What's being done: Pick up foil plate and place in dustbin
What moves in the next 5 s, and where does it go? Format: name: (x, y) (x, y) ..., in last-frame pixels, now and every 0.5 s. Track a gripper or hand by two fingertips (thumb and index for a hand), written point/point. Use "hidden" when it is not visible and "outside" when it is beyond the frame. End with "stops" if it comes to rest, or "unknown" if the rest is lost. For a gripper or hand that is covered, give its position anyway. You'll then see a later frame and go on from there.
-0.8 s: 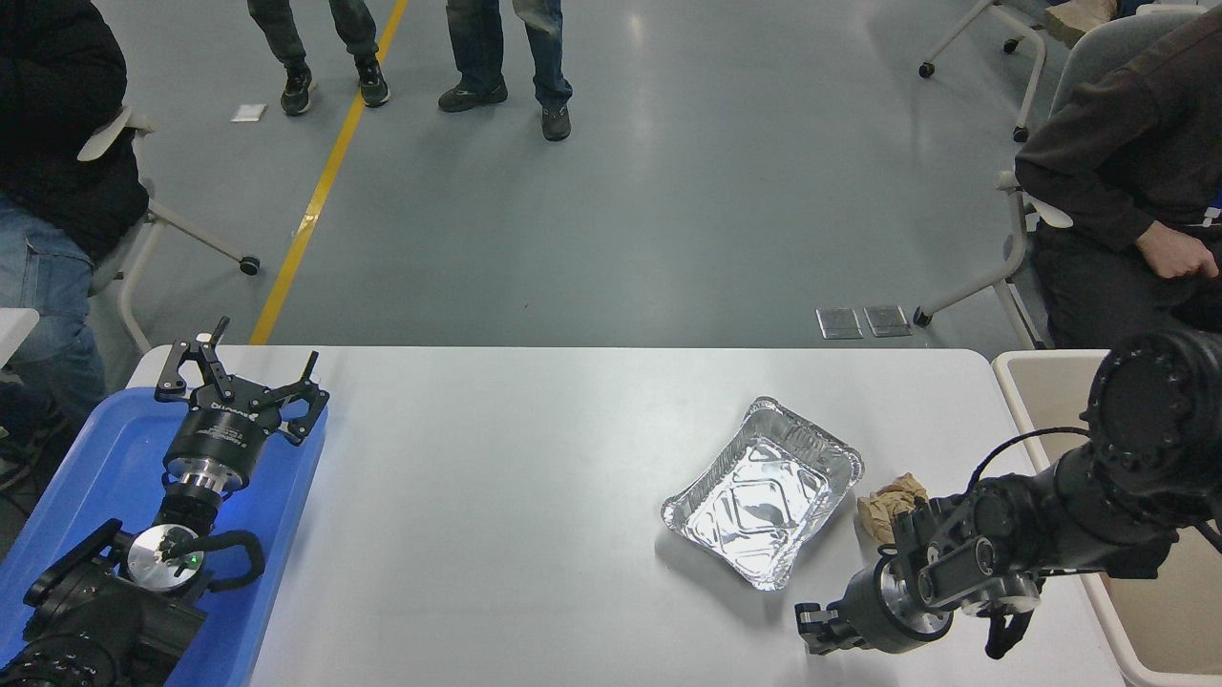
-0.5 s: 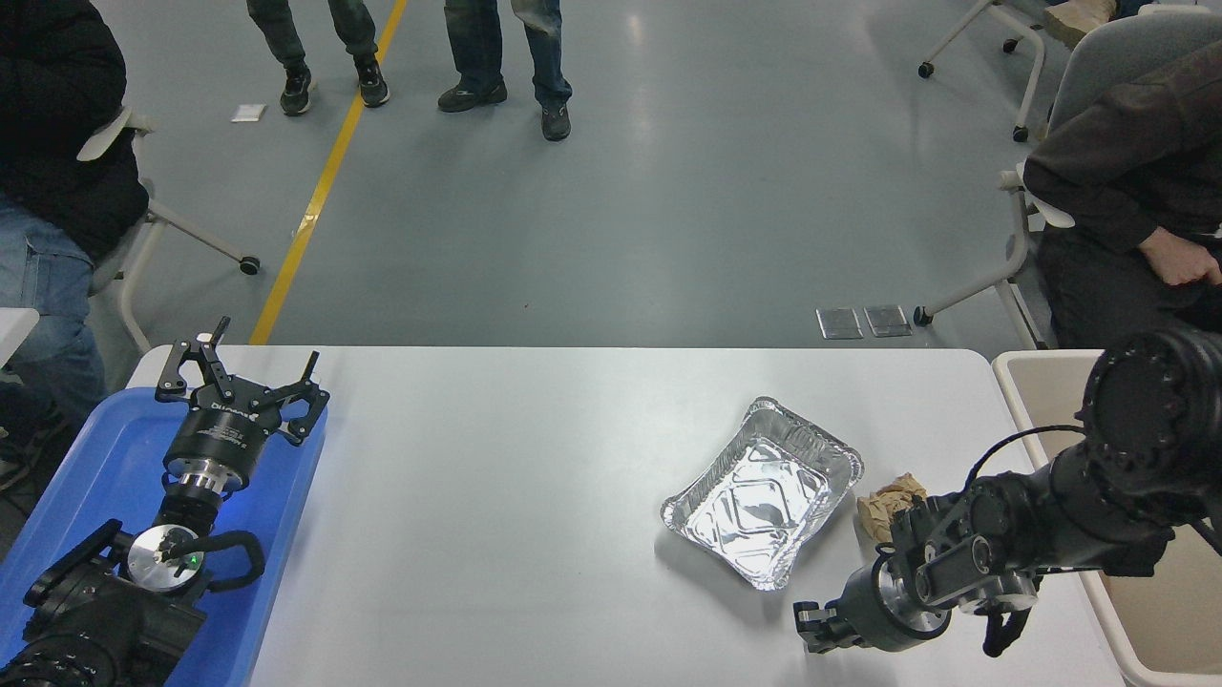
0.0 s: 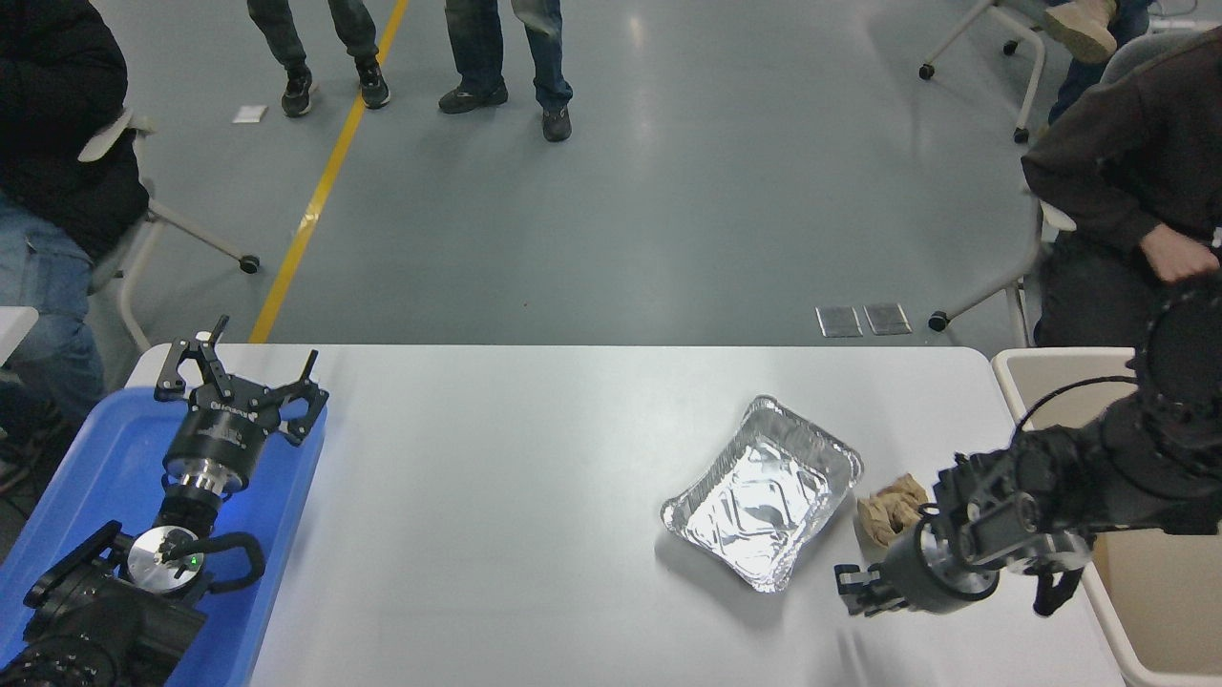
aluminium foil tray: (764, 492) (764, 492) (764, 492) (764, 492) (764, 492) (764, 492) (764, 492) (764, 492) (753, 495) (751, 437) (789, 325)
right gripper: (838, 578)/(852, 611) (906, 446)/(993, 458) (888, 259)/(1006, 257) (877, 242)/(992, 237) (824, 353)/(926, 359) (775, 456)/(864, 476) (764, 483)/(846, 512) (775, 503)/(834, 531) (787, 503)/(811, 520) (793, 423)/(807, 441) (840, 293)/(856, 318)
human hand: (1211, 256)/(1218, 269) outside (1184, 305)/(1184, 330) (1198, 307)/(1199, 332) outside outside outside (1212, 295)/(1213, 318) (1212, 297)/(1212, 320) outside outside

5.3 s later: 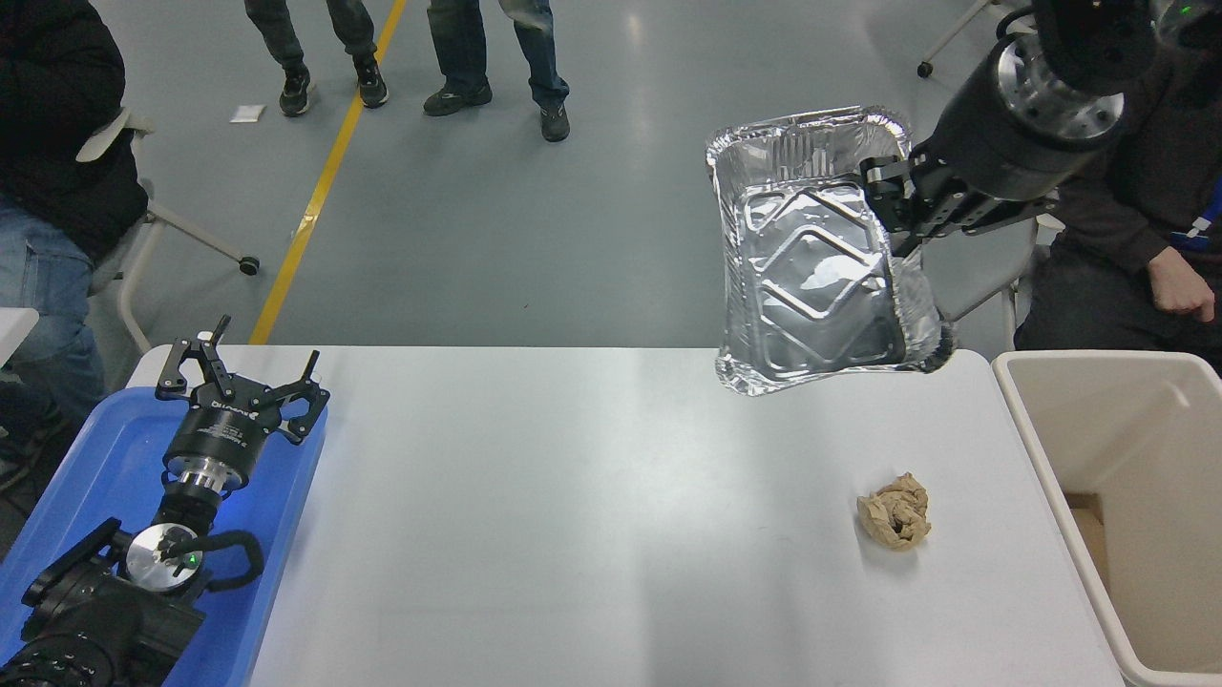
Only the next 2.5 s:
aluminium foil tray: (825, 252) (1093, 269) (1180, 375) (1150, 505) hidden hidden
right gripper: (884, 212)/(901, 242) outside outside (1176, 489)/(1178, 504) (1100, 426)/(1138, 440) (952, 376)/(1040, 383)

